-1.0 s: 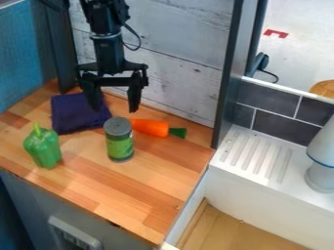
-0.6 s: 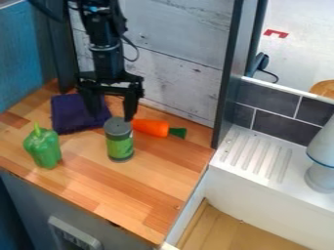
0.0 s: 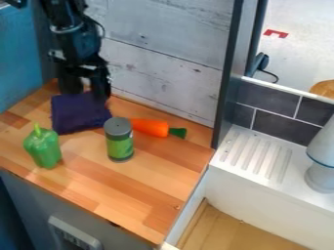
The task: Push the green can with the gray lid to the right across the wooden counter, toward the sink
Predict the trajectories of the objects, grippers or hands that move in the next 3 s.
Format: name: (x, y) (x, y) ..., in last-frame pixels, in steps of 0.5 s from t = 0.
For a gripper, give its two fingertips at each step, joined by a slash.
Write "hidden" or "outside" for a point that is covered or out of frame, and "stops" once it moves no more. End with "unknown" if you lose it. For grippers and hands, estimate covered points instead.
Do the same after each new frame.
green can with gray lid: (119, 139) (119, 139) (119, 139) (132, 142) (155, 146) (178, 150) (192, 152)
black robot gripper: (73, 96)/(100, 103) (67, 98)/(89, 108) (69, 115)/(90, 128) (83, 123)/(104, 135) (108, 130)/(127, 143) (132, 138)/(151, 151) (139, 137)/(159, 150)

